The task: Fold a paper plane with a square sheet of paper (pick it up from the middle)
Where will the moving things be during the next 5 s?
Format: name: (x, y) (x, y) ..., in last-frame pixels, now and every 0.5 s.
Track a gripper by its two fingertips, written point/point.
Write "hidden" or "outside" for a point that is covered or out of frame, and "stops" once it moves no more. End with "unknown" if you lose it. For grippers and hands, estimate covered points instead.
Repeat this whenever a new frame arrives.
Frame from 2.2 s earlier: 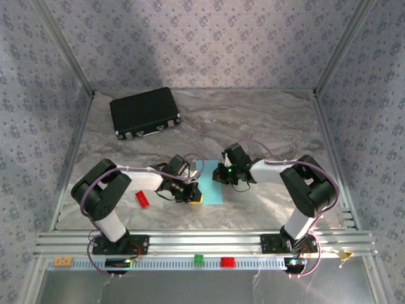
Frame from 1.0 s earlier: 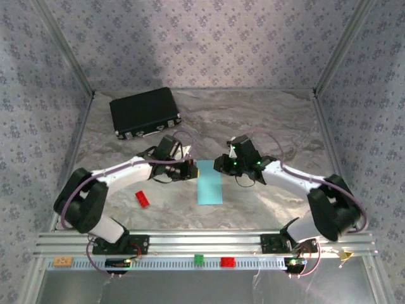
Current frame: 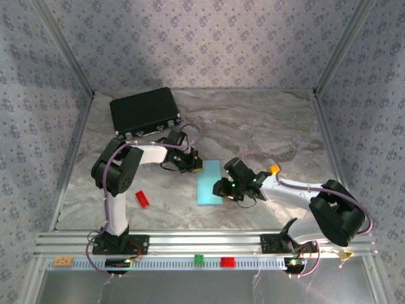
robot's left gripper: (203, 169)/(203, 169) (203, 169)/(203, 169) (203, 169)/(203, 169) (203, 169)/(203, 169) (204, 169)/(204, 169) (204, 168)/(204, 168) (199, 157)/(207, 154) (198, 163)/(206, 162) (203, 181)/(212, 186) (214, 186)/(223, 196) (212, 185)/(220, 196)
robot's right gripper: (215, 192)/(222, 194) (217, 195)/(225, 199) (213, 193)/(220, 197) (211, 182)/(217, 186) (213, 182)/(218, 186) (215, 186)/(217, 187) (217, 182)/(217, 182) (215, 178)/(217, 180) stops

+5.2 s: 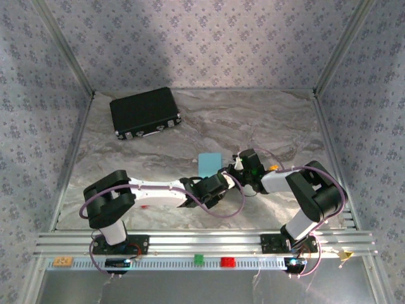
robot's left gripper: (213, 186)/(218, 194) (216, 191)/(216, 191) (219, 186)/(219, 186) (217, 186)/(217, 186) (216, 185)/(217, 186) (216, 185)/(216, 185) (214, 183)/(214, 183) (210, 181)/(210, 181) stops
robot's right gripper: (215, 177)/(218, 179) (218, 173)/(221, 176) (232, 168)/(237, 172) (226, 184)/(227, 185) (220, 184)/(221, 185) (220, 184)/(220, 184) (223, 188)/(223, 188) (223, 188)/(223, 188) (223, 188)/(223, 188) (220, 184)/(221, 185) (220, 187)/(220, 187)

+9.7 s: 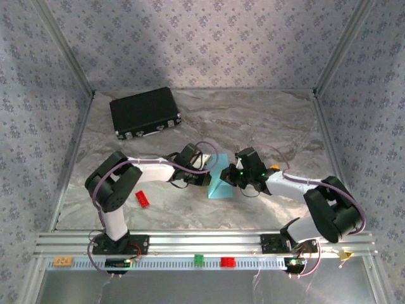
robot's left gripper: (210, 182)/(210, 182) (210, 183)/(210, 183) (211, 183)/(211, 183) (211, 182)/(211, 182) (211, 182)/(211, 182) (211, 182)/(211, 182) (211, 182)/(211, 182) (211, 182)/(211, 182) (205, 180)/(210, 181) (221, 181)/(221, 181) (223, 189)/(223, 189)
robot's right gripper: (221, 177)/(221, 177) (216, 177)/(216, 178) (218, 181)/(218, 182) (221, 175)/(221, 176) (222, 176)/(222, 176) (226, 174)/(226, 174) (229, 168)/(230, 168) (222, 177)/(222, 177) stops

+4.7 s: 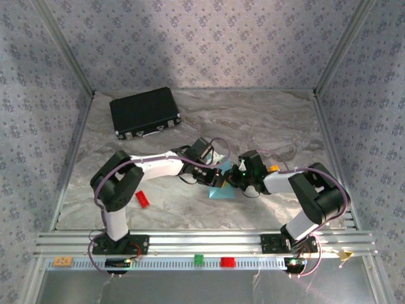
robot's left gripper: (223, 186)/(223, 186) (222, 191)/(222, 191) (219, 193)/(219, 193) (217, 195)/(217, 195) (218, 193)/(218, 193) (213, 196)/(213, 196) (208, 199)/(208, 199) (218, 182)/(218, 182) (215, 189)/(215, 189) stops

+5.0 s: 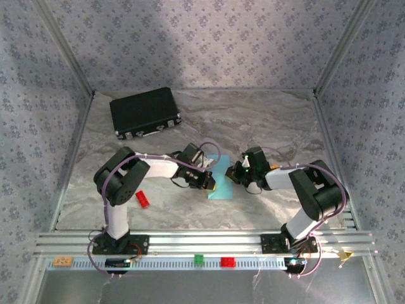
robot's left gripper: (214, 189)/(215, 189) (215, 189)/(215, 189) (215, 189)/(215, 189) (223, 182)/(223, 182) (221, 188)/(221, 188) (213, 194)/(213, 194) (208, 197)/(208, 197) (206, 195)/(206, 195) (212, 195)/(212, 195) (206, 200)/(206, 200) (213, 181)/(213, 181)

